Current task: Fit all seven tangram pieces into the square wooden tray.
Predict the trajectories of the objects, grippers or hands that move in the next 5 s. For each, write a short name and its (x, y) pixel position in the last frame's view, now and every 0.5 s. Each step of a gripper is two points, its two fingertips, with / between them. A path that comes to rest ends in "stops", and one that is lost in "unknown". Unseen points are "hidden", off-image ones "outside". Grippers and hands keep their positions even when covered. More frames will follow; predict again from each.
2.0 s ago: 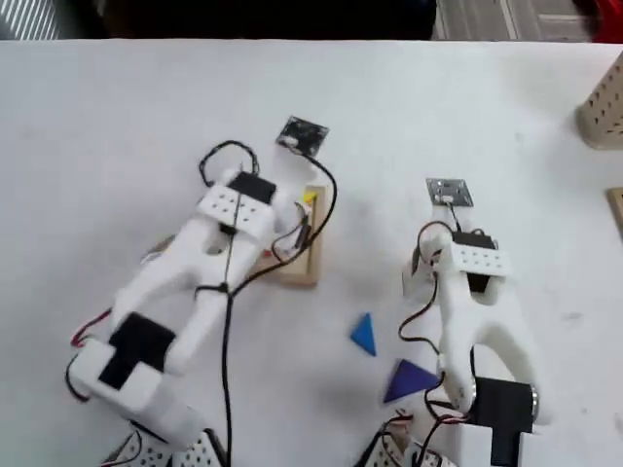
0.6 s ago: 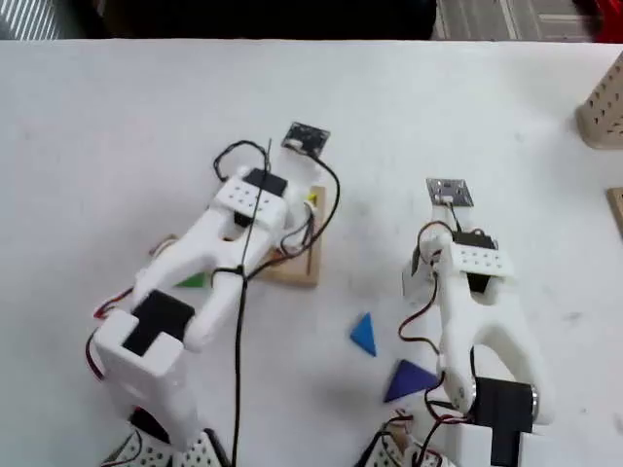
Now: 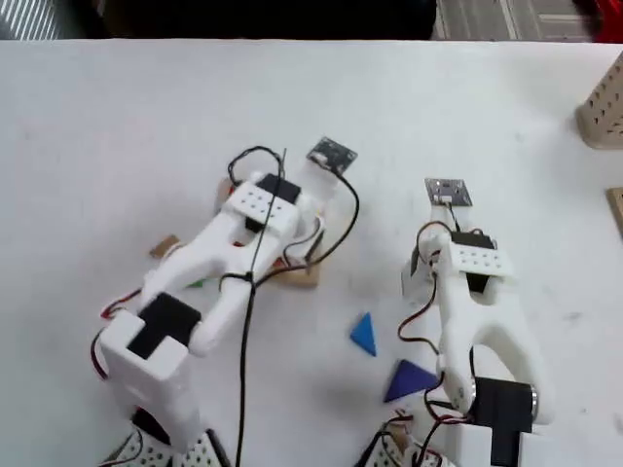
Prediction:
orange parallelogram: (283, 247) hidden (286, 237) (287, 239) (287, 241) (287, 249) (284, 255) (281, 261) (274, 261) (262, 261) (252, 259)
left gripper: (291, 231)/(301, 236) (299, 243)/(309, 249) (267, 245)/(277, 249) (268, 229)/(280, 232) (289, 226)/(299, 228) (288, 232)/(299, 234) (278, 242)/(290, 245) (269, 253)/(280, 256) (270, 249)/(281, 252) (260, 246)/(270, 249) (225, 237)/(237, 238)

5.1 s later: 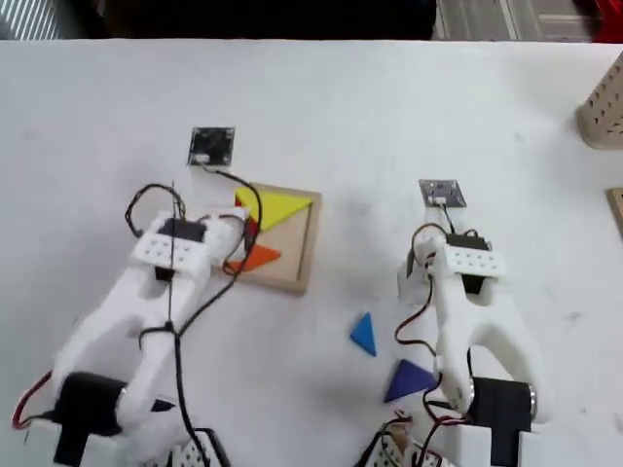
orange parallelogram: (250, 259) hidden hidden hidden hidden hidden (253, 250) (258, 248) (274, 250) (284, 248) (291, 246)
left gripper: (216, 234)/(229, 235) (260, 264)/(272, 269) (256, 260)/(268, 264) (250, 262)/(261, 266) (257, 266)/(268, 270) (275, 243)/(285, 247) (260, 223)/(271, 227) (225, 246)/(237, 250) (237, 260)/(248, 265) (252, 265)/(263, 270) (283, 264)/(294, 270)

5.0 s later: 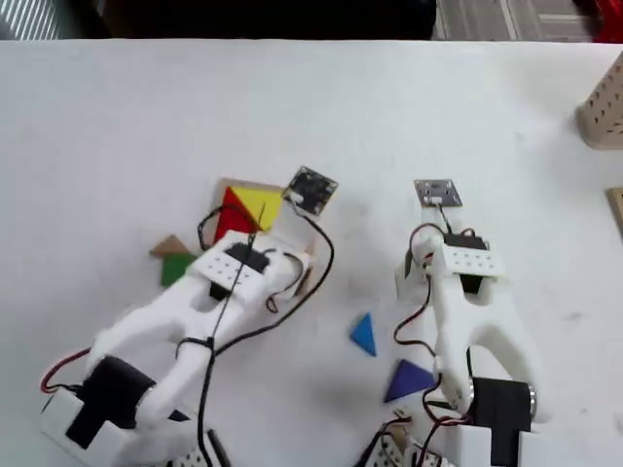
orange parallelogram: (291, 246) (294, 243) (296, 235) (297, 227) (297, 227) (297, 227) (296, 226) (294, 225) stops
left gripper: (283, 264)/(294, 270) (264, 254)/(274, 258) (275, 246)/(286, 250) (283, 233)/(294, 237) (286, 242)/(296, 246) (288, 251)/(299, 255) (281, 256)/(292, 260) (273, 251)/(283, 255) (264, 246)/(274, 250) (259, 241)/(269, 245) (254, 238)/(265, 242)

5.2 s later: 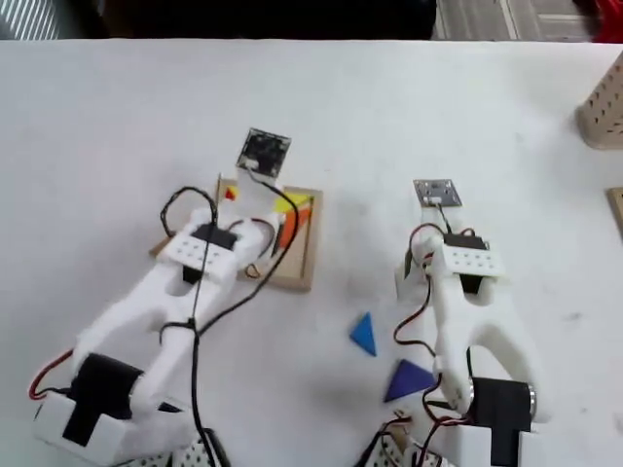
orange parallelogram: (290, 227) (290, 227) (289, 228) (289, 228) (289, 228) hidden hidden hidden (281, 234) stops
left gripper: (252, 236)/(263, 240) (250, 235)/(261, 239) (248, 234)/(259, 237) (248, 234)/(259, 237) (251, 235)/(262, 238) (276, 241)/(287, 246) (297, 244)/(307, 250) (296, 232)/(306, 237) (289, 216)/(300, 220) (261, 227)/(273, 231) (241, 253)/(252, 257)

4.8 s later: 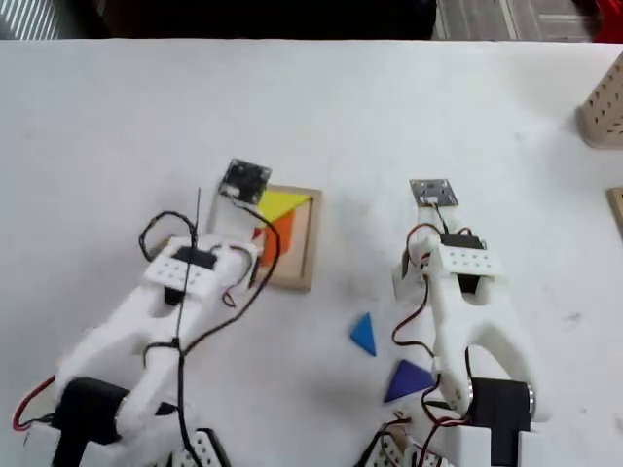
square wooden tray: (264, 233) (263, 231) (264, 224) (264, 222) (265, 223) (264, 221) (264, 218) stops
yellow triangle: (270, 203) (269, 202) (268, 194) (268, 192) (269, 193) (267, 192) (266, 190) (265, 189) (265, 189) hidden hidden
orange parallelogram: (277, 236) (281, 233) (286, 225) hidden hidden (291, 227) hidden hidden hidden (274, 224) (274, 223)
left gripper: (233, 260)/(244, 264) (253, 244)/(264, 247) (266, 232)/(276, 236) (278, 227)/(289, 231) (285, 231)/(296, 235) (277, 251)/(287, 256) (288, 233)/(299, 236) (297, 213)/(307, 217) (298, 208)/(308, 212) (288, 203)/(299, 206) (275, 213)/(286, 217)

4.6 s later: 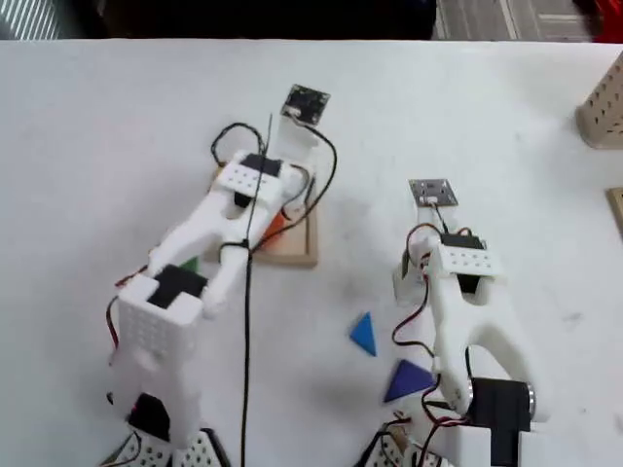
orange parallelogram: (274, 224) (274, 223) (274, 222) (278, 220) (290, 217) hidden hidden hidden hidden hidden hidden
left gripper: (286, 201)/(297, 205) (272, 216)/(283, 220) (259, 231)/(269, 234) (256, 234)/(266, 238) (269, 221)/(280, 225) (275, 221)/(285, 225) (280, 224)/(289, 229) (284, 227)/(293, 234) (280, 218)/(289, 225) (287, 217)/(296, 225) (297, 216)/(306, 224)

